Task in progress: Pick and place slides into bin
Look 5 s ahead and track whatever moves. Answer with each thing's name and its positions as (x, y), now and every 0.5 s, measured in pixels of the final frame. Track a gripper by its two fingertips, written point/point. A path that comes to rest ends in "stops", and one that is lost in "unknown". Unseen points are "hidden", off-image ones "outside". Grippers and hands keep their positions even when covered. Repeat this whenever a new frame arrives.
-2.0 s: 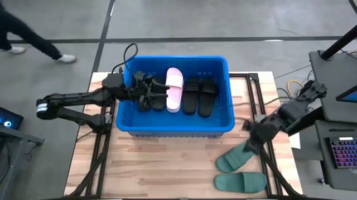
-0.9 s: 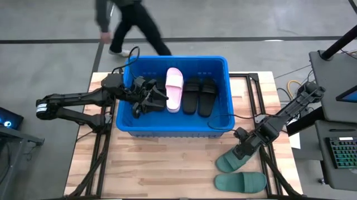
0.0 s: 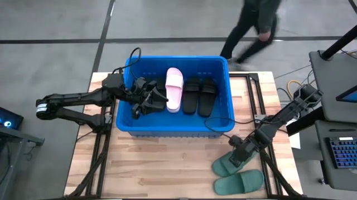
green slide sandal: (233, 161) (228, 161) (228, 161) (225, 162) (223, 163) (213, 163) (205, 128) (200, 107) (202, 98) (195, 105) (200, 114)
robot's left gripper: (164, 99)/(158, 108) (164, 99)/(158, 108) (164, 99)/(158, 108) (165, 101)/(159, 109) (165, 101)/(159, 110) (158, 98)/(151, 108) (147, 93)/(140, 103) (137, 79)/(136, 90) (123, 58)/(130, 67) (117, 53)/(126, 61) (115, 52)/(125, 60)
robot's right gripper: (234, 159)/(235, 159) (229, 159)/(229, 159) (228, 159)/(230, 157) (223, 162)/(225, 159) (223, 161)/(224, 161) (215, 163)/(215, 163) (206, 127)/(206, 127) (198, 104)/(198, 104) (199, 91)/(199, 91) (190, 100)/(190, 100) (191, 113)/(191, 113)

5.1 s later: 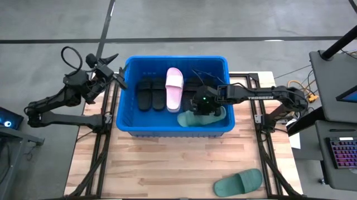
green slide sandal: (202, 116) (198, 117) (196, 119) stops
robot's left gripper: (113, 52)/(123, 60) (108, 51)/(119, 59) (99, 51)/(110, 58) (99, 51)/(110, 58) (101, 51)/(111, 59) (103, 51)/(113, 59) (104, 51)/(115, 59) (106, 52)/(117, 59) (110, 52)/(120, 60) (117, 53)/(127, 61) (121, 54)/(131, 62)
robot's right gripper: (194, 114)/(194, 114) (192, 114)/(192, 114) (191, 117)/(191, 117) (188, 117)/(188, 117) (190, 118)/(191, 118) (193, 116)/(199, 116) (184, 100)/(189, 99) (178, 93)/(183, 90) (200, 125)/(204, 119) (219, 142)/(224, 136) (236, 163)/(243, 160)

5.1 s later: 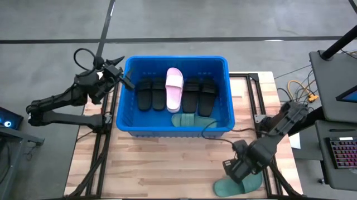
green slide sandal: (238, 183) (238, 183) (238, 183) (238, 183) (237, 184) (232, 185) (205, 184) (198, 154) (190, 125) (184, 99) (177, 83)
robot's left gripper: (120, 54)/(130, 62) (117, 54)/(127, 61) (116, 53)/(126, 61) (116, 53)/(126, 61) (116, 53)/(126, 61) (116, 53)/(126, 61) (117, 53)/(127, 61) (115, 53)/(125, 61) (106, 52)/(116, 59) (97, 51)/(108, 58) (97, 54)/(105, 61)
robot's right gripper: (238, 167)/(246, 165) (235, 176)/(243, 174) (240, 185)/(247, 183) (244, 181)/(250, 180) (247, 180)/(247, 180) (243, 184)/(243, 184) (217, 175)/(217, 175) (194, 151)/(194, 151) (197, 116)/(197, 116) (190, 87)/(190, 87) (187, 68)/(187, 68)

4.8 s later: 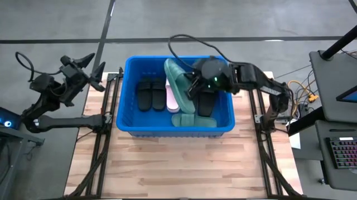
green slide sandal: (180, 86) (173, 80) (167, 91) (165, 105) (162, 111) (155, 117) stops
robot's right gripper: (187, 75)/(187, 75) (177, 66)/(177, 66) (165, 81)/(165, 81) (162, 97)/(162, 97) (159, 105)/(159, 105) (151, 112)/(151, 112) (148, 116)/(148, 116) (151, 118)/(149, 116) (155, 120)/(151, 117) (151, 97)/(149, 93) (176, 74)/(175, 71)

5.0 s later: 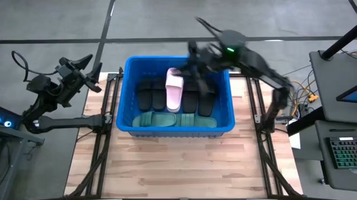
robot's left gripper: (95, 54)/(104, 62) (88, 55)/(96, 62) (90, 56)/(98, 63) (90, 56)/(99, 64) (90, 56)/(99, 64) (94, 60)/(102, 67) (104, 85)/(104, 87) (120, 92)/(120, 92) (131, 101)/(131, 101) (134, 104)/(134, 104) (134, 105)/(134, 105)
robot's right gripper: (172, 71)/(172, 69) (198, 91)/(198, 91) (214, 100)/(214, 100) (232, 98)/(232, 98) (241, 97)/(241, 97) (233, 104)/(233, 104) (232, 104)/(232, 104) (232, 104)/(232, 104) (231, 105)/(231, 105) (230, 108)/(230, 108) (227, 111)/(227, 111)

